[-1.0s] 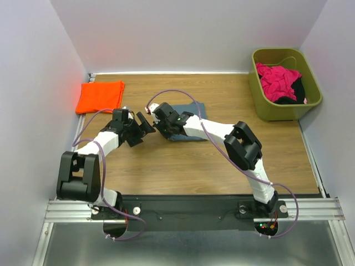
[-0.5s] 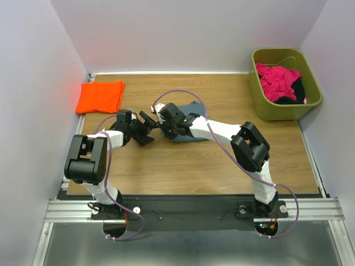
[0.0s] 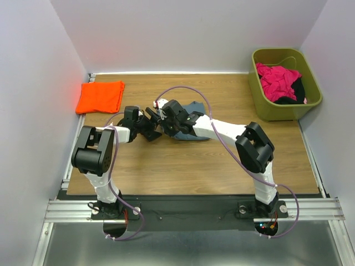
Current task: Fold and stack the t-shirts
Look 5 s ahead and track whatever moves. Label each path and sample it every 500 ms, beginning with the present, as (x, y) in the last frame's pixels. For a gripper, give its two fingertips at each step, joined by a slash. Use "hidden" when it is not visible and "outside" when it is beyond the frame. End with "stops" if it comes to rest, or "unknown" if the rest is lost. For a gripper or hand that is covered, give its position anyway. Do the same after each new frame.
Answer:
folded blue-gray t-shirt: (185, 121) (185, 121) (183, 123) (147, 106) (126, 98) (114, 92) (112, 91) (108, 93) (106, 94) stops
robot's left gripper: (161, 133)/(168, 122) (164, 128)/(167, 124) (164, 125)/(164, 125) (131, 94)/(131, 94) (111, 83)/(111, 83) (100, 75)/(100, 75) (96, 73)/(96, 73) (89, 84)/(90, 84) (85, 86)/(89, 87) (79, 88)/(88, 88) (85, 89)/(95, 86)
robot's right gripper: (166, 132)/(166, 132) (165, 132)/(165, 132) (163, 136)/(171, 130) (179, 137)/(194, 128) (184, 146)/(199, 136) (180, 142)/(195, 133) (182, 143)/(197, 133) (183, 147)/(198, 137) (184, 147)/(198, 137) (185, 146)/(200, 136) (204, 138)/(221, 131)

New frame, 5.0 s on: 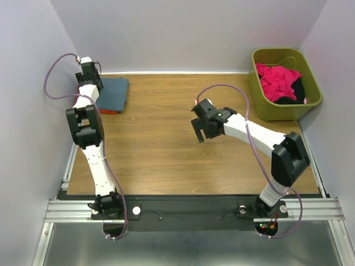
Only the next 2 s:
robot's left gripper: (85, 89)/(95, 86) (86, 98)/(95, 94) (91, 80)/(109, 74) (65, 136)/(84, 125) (79, 141)/(96, 131)
robot's right gripper: (204, 138)/(221, 131) (220, 129)/(239, 126) (247, 112)/(270, 116) (269, 119)/(292, 126) (267, 126)/(290, 132)

